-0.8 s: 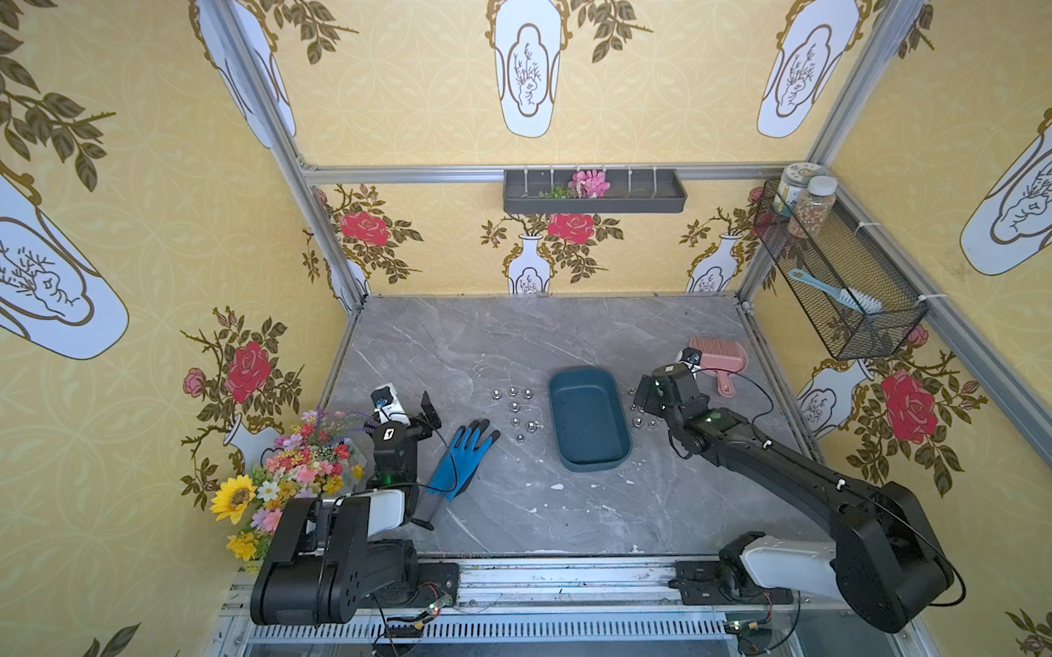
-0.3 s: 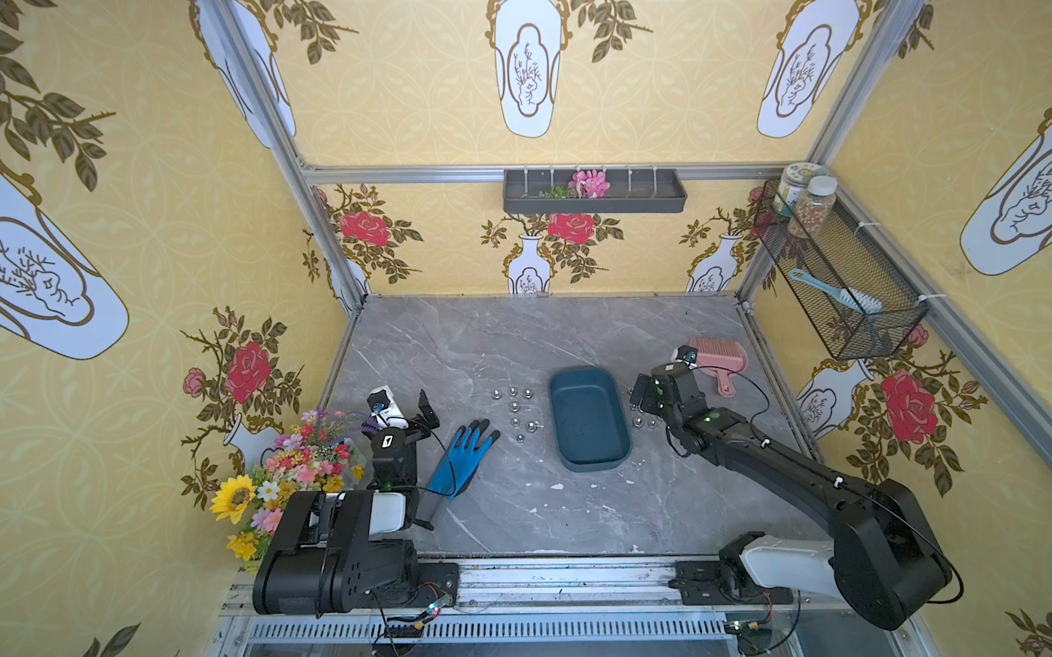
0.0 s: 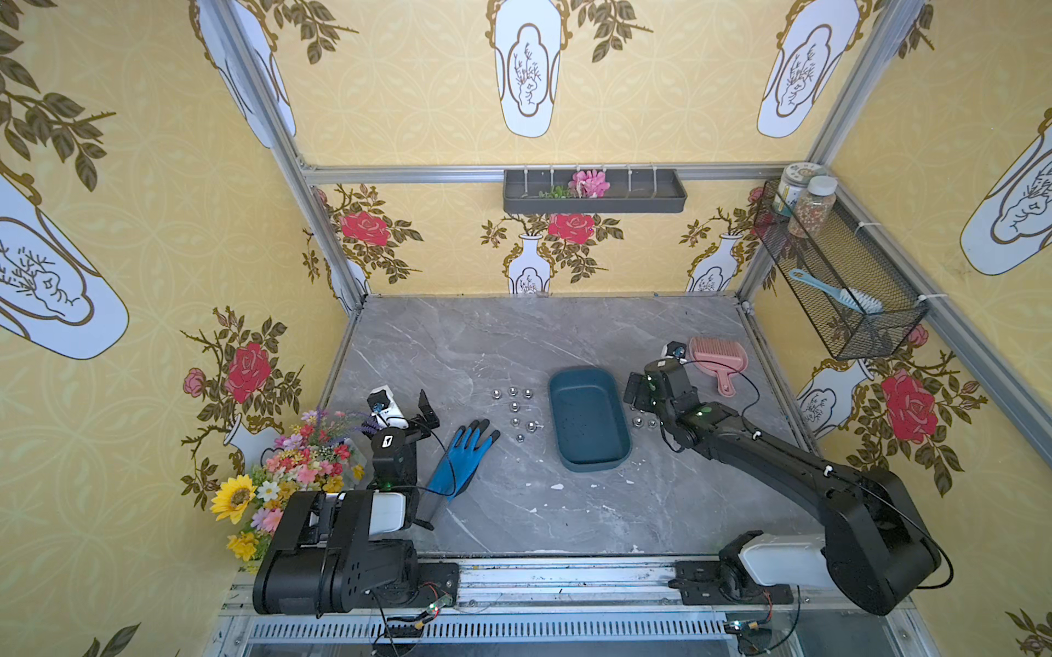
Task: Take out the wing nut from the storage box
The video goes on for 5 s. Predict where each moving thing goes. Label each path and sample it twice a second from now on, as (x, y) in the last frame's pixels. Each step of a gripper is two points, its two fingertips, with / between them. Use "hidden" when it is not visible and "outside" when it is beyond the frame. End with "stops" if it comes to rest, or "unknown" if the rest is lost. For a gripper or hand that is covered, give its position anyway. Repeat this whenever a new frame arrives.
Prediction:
robot's right gripper: (631, 379)/(670, 389) (628, 374)/(668, 381) (674, 375)/(712, 391) (693, 389)/(735, 397) (687, 399)/(728, 407) stops

